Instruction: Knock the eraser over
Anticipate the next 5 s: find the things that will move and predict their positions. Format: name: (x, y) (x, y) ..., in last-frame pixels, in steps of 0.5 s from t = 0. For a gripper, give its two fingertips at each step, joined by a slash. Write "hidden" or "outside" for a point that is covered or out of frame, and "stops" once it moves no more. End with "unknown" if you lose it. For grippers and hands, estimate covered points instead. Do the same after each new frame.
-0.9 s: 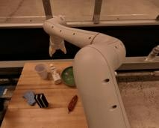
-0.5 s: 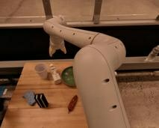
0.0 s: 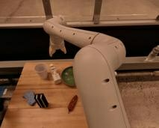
robot's right gripper: (52, 58)/(64, 55) (52, 58)/(64, 55) (52, 58)/(64, 55) (54, 58)/(62, 55) (58, 58)/(59, 57) (60, 65)/(61, 65) (59, 73)/(60, 72) (59, 81)/(60, 80) (59, 81)/(60, 80) (59, 86)/(60, 85) (55, 96)/(56, 96)

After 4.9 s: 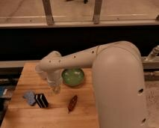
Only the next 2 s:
black eraser with white stripes: (41, 101) (41, 101) (42, 100) (44, 97) (45, 95)
robot's right gripper: (56, 95)/(57, 94) (51, 103)/(52, 103) (46, 106)/(47, 105) (44, 97)/(45, 96) (53, 83)/(54, 82)

